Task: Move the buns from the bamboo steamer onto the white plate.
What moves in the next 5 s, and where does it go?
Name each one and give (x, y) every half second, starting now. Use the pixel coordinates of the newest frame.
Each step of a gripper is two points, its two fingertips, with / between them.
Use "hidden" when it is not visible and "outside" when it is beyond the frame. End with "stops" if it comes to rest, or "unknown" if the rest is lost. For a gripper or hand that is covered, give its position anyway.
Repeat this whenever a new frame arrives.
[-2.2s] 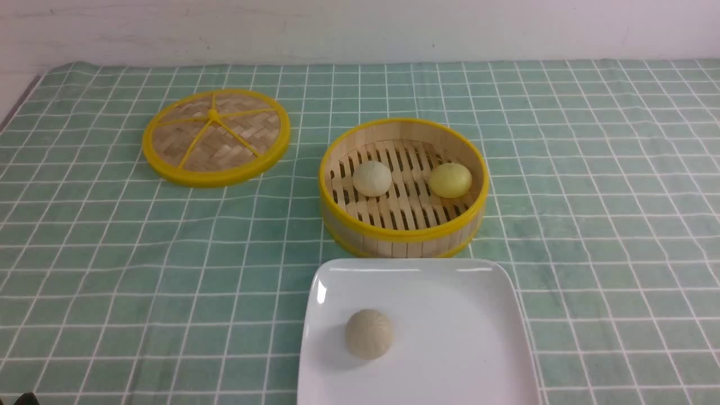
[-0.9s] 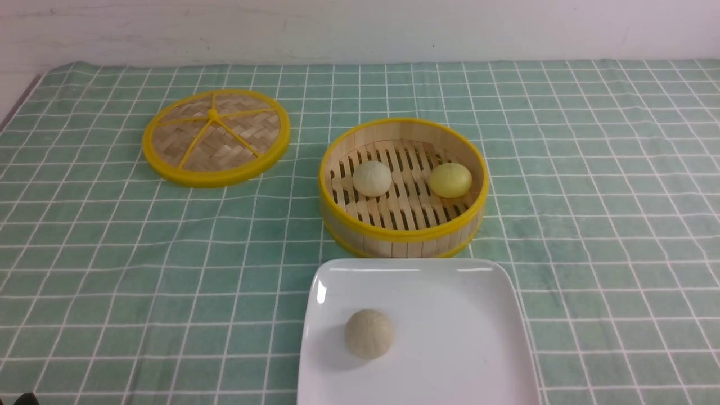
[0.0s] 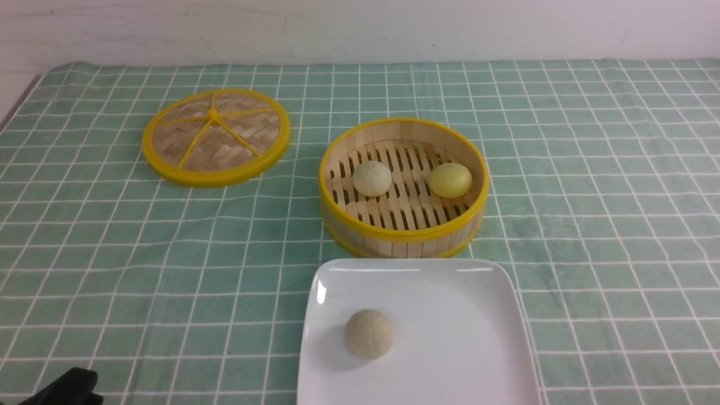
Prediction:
yellow bun: (450, 180) (450, 180) (450, 180) (450, 180) (451, 182) (461, 175) (479, 274) (497, 356) (503, 371) stops
white bun: (372, 178) (372, 178) (372, 178) (372, 178) (372, 178) (372, 178) (372, 178) (372, 178) (372, 178) (383, 168) (400, 151)
robot's left gripper: (88, 400)/(84, 379) outside (144, 317)/(144, 317) (165, 333)/(167, 332) (163, 325)/(167, 324) (162, 322)/(167, 319) (154, 261)/(162, 257) (333, 159)/(364, 158) (356, 166)/(384, 169) (355, 167)/(380, 171) (364, 156)/(366, 157)
robot's right gripper: outside outside (657, 324)/(658, 324) (437, 259)/(439, 258) (442, 167)/(460, 163) (448, 177)/(451, 176) (478, 253)/(480, 252) (496, 350)/(499, 349) (467, 342)/(485, 331) (467, 362)/(503, 337) (559, 348)/(570, 336)

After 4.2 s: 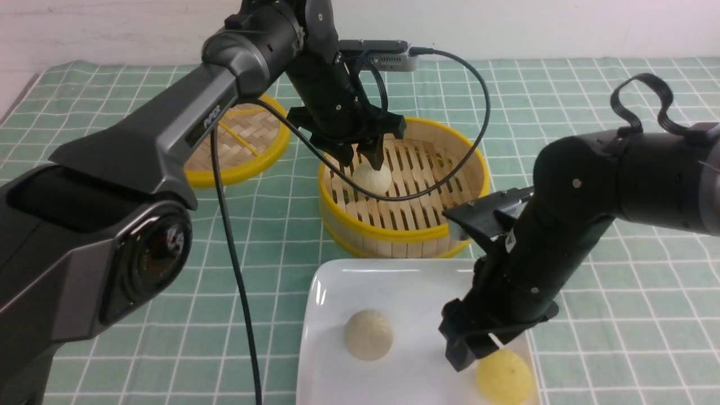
white bun: (372, 178) (390, 161) (407, 144) (427, 265) (425, 321) (421, 320) stops
robot's left gripper: (353, 161)/(381, 165) (361, 175)/(369, 176) (371, 92)/(373, 92) (432, 293)/(435, 294) (422, 294)/(442, 303) (420, 266)/(453, 282) (421, 259)/(450, 272) (424, 261)/(447, 271) (436, 254)/(437, 254) (426, 255)/(426, 255) (402, 187)/(402, 187)
robot's right gripper: (451, 359)/(490, 336) (505, 364)/(530, 344) (604, 326)/(615, 313) outside outside outside outside outside outside outside outside

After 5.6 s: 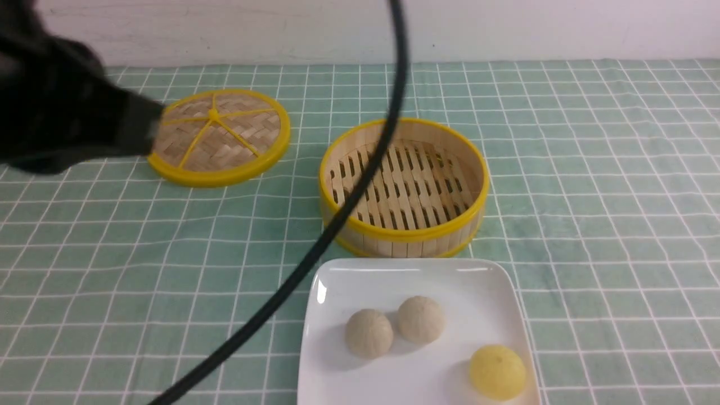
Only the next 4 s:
robot's left gripper: (134, 131)/(134, 131) (112, 268)/(112, 268) (119, 283)/(121, 283) (128, 259)/(130, 259) (42, 366)/(46, 366) outside outside stops

